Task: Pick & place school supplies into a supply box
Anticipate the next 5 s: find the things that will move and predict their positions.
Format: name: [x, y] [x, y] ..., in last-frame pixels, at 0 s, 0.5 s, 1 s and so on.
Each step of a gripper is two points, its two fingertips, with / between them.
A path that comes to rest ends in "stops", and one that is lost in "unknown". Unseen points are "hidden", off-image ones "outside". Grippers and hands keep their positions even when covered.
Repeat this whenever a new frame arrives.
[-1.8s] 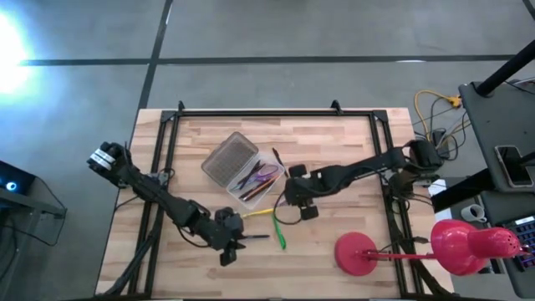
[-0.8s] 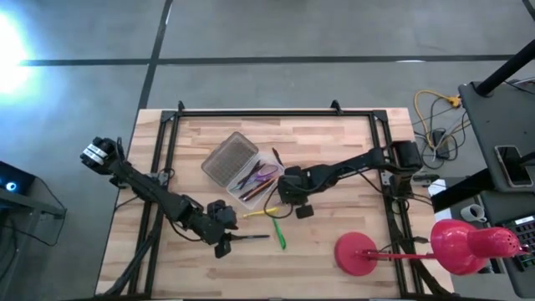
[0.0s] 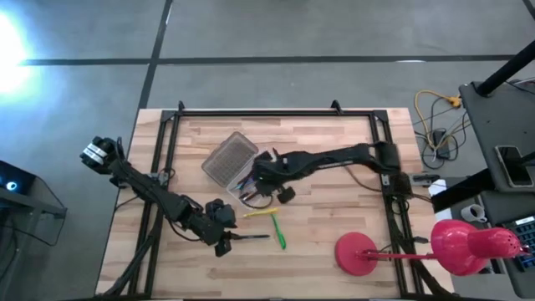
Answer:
dark gray pen: [250, 237] [250, 237] [250, 237] [250, 237] [250, 235] [252, 224] [253, 198] [254, 178] [250, 175] [247, 177] [244, 180]
robot's left gripper: [236, 228]/[238, 235] [231, 224]/[233, 231] [237, 226]/[238, 233] [245, 233]/[246, 241] [247, 231]/[248, 239] [249, 234]/[249, 234] [250, 174]/[251, 174] [245, 180]/[247, 181] [239, 175]/[241, 177] [226, 172]/[228, 173] [228, 170]/[230, 172]
robot's right gripper: [266, 182]/[266, 182] [255, 176]/[254, 172] [273, 187]/[271, 179] [299, 206]/[298, 197] [304, 217]/[304, 208] [302, 209]/[303, 201] [298, 195]/[302, 188] [284, 162]/[290, 158] [279, 158]/[286, 153] [271, 164]/[277, 159] [275, 163]/[283, 158]

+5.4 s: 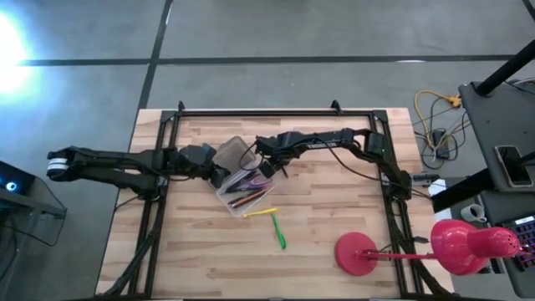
black pen: [279, 163] hidden hidden hidden [247, 181] [247, 181] [247, 181] [247, 181] [246, 179] stops
robot's left gripper: [228, 171]/[230, 172] [217, 175]/[219, 176] [211, 170]/[213, 171] [214, 172]/[216, 173] [233, 185]/[234, 187] [255, 206]/[255, 210] [266, 220]/[266, 224] [266, 211]/[266, 220] [267, 199]/[268, 207] [266, 209]/[267, 217] [261, 210]/[262, 216]
robot's right gripper: [278, 164]/[281, 161] [264, 152]/[264, 152] [248, 184]/[248, 184] [250, 178]/[249, 171] [278, 181]/[280, 174] [299, 207]/[302, 200] [307, 219]/[311, 213] stops

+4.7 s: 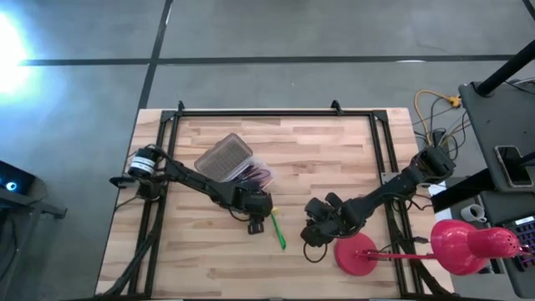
yellow pen: [261, 212] [263, 214] hidden [247, 186] [249, 189] stops
green pen: [278, 232] [280, 236] [280, 238] [280, 238] [280, 238] [280, 238] hidden hidden hidden [242, 183] [240, 184]
robot's left gripper: [263, 207]/[264, 215] [263, 213]/[263, 214] [271, 209]/[271, 210] [248, 181]/[248, 182] [238, 179]/[243, 183] [233, 188]/[238, 193] [219, 207]/[222, 212] [214, 217]/[216, 223] [212, 227]/[215, 233] [216, 224]/[220, 229] [222, 217]/[226, 220]
robot's right gripper: [306, 220]/[310, 214] [306, 218]/[310, 212] [306, 218]/[310, 213] [304, 219]/[308, 214] [290, 230]/[293, 224] [278, 239]/[283, 234] [279, 241]/[284, 237] [281, 223]/[281, 222] [254, 184]/[254, 183] [252, 177]/[251, 175] [249, 174]/[248, 170]

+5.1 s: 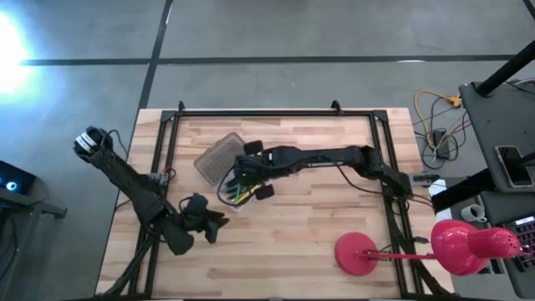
robot's left gripper: [224, 215]/[228, 219] [236, 187]/[240, 193] [240, 172]/[241, 178] [217, 169]/[218, 175] [208, 170]/[207, 175] [204, 170]/[206, 174] [205, 172]/[207, 176] [205, 162]/[208, 165] [203, 156]/[207, 159] [205, 159]/[209, 162] [205, 161]/[209, 164]
robot's right gripper: [251, 173]/[250, 169] [285, 197]/[283, 193] [317, 195]/[316, 192] [327, 181]/[327, 177] [331, 183]/[329, 180] [337, 177]/[336, 175] [332, 183]/[332, 181] [339, 177]/[338, 175] [339, 173]/[338, 171] stops

